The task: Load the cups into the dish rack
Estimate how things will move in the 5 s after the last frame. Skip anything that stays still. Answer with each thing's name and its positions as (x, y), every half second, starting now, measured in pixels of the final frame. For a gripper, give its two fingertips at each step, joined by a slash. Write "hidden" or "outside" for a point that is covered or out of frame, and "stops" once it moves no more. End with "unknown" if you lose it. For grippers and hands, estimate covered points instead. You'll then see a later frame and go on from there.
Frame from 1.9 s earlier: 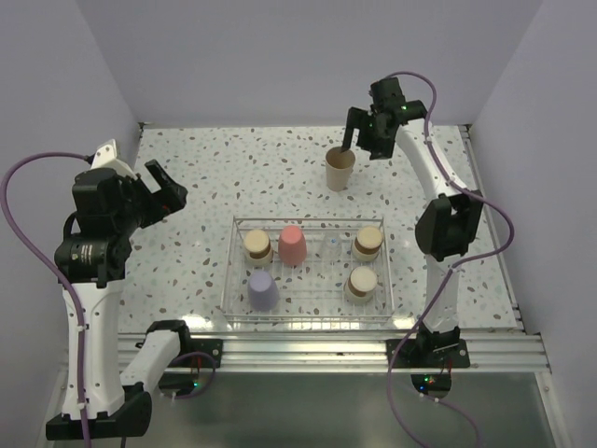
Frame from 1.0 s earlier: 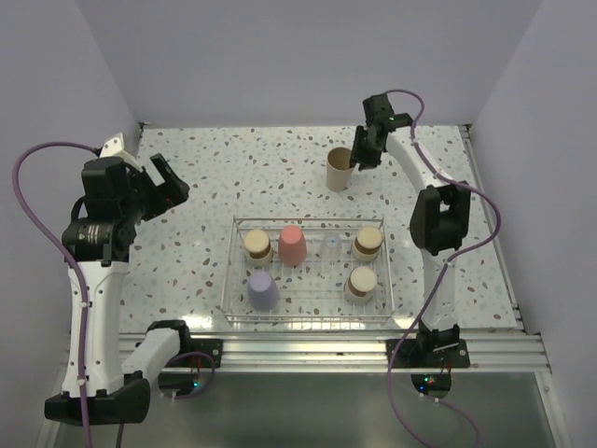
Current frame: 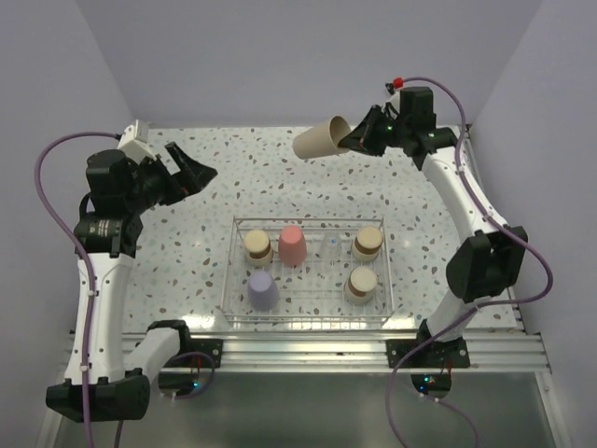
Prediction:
tall beige cup: (322, 138) (295, 155) (272, 173) (257, 190) (256, 190) (256, 189) (258, 183) (253, 179) (276, 198) (308, 250) (313, 273)
robot's left gripper: (189, 182)/(215, 170) (233, 181)/(235, 176) (237, 191)/(234, 191) (234, 193)/(229, 194) (231, 194)/(225, 197) (230, 194)/(226, 195) (229, 187)/(229, 187) (223, 178)/(232, 174) (241, 188)/(259, 184) (292, 230)/(316, 236) (300, 254)/(323, 264)
robot's right gripper: (341, 144)/(341, 145) (311, 164)/(311, 165) (292, 177)/(292, 178) (278, 194)/(278, 194) (276, 193)/(277, 194) (274, 194)/(274, 194) (271, 188)/(280, 201) (325, 176)/(342, 190) (338, 191)/(361, 203) (348, 194)/(375, 203) (352, 198)/(380, 206)

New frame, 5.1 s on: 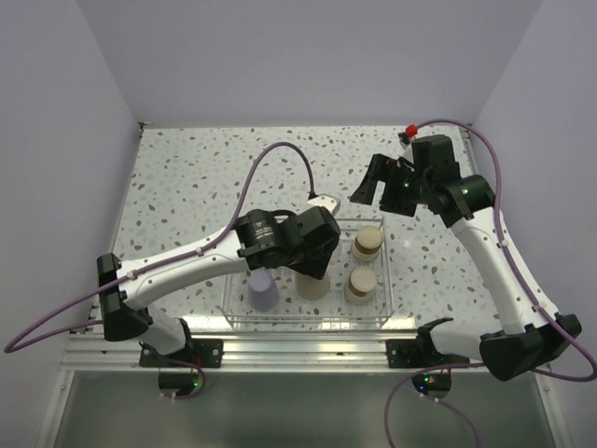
robot's left gripper: (299, 257)/(323, 268) (297, 259)/(321, 269) (298, 262)/(322, 272) (295, 259)/(329, 274) (288, 228)/(327, 241) (176, 188)/(217, 180) (150, 222)/(183, 209) (160, 222)/(191, 212) (169, 221)/(201, 216) stops
robot's right gripper: (353, 198)/(381, 206) (355, 203)/(383, 210) (356, 206)/(384, 213) (356, 208)/(384, 214) (358, 199)/(386, 205) (369, 190)/(399, 196) (387, 200)/(420, 205) (394, 212)/(429, 215) (392, 207)/(427, 211) (416, 202)/(453, 213) (423, 215)/(456, 228)

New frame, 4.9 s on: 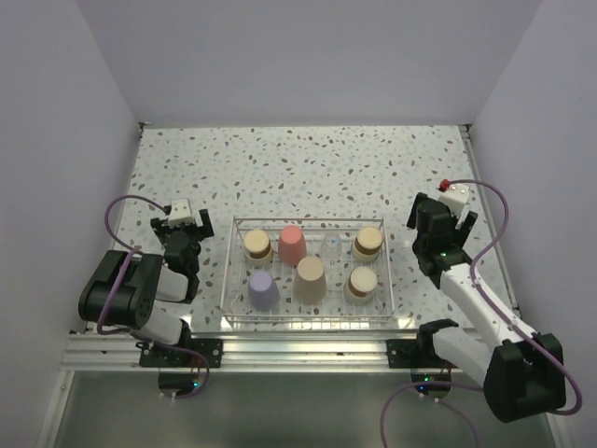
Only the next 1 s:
robot's right gripper: (425, 213)/(458, 226) (416, 220)/(446, 234) (398, 208)/(429, 214)

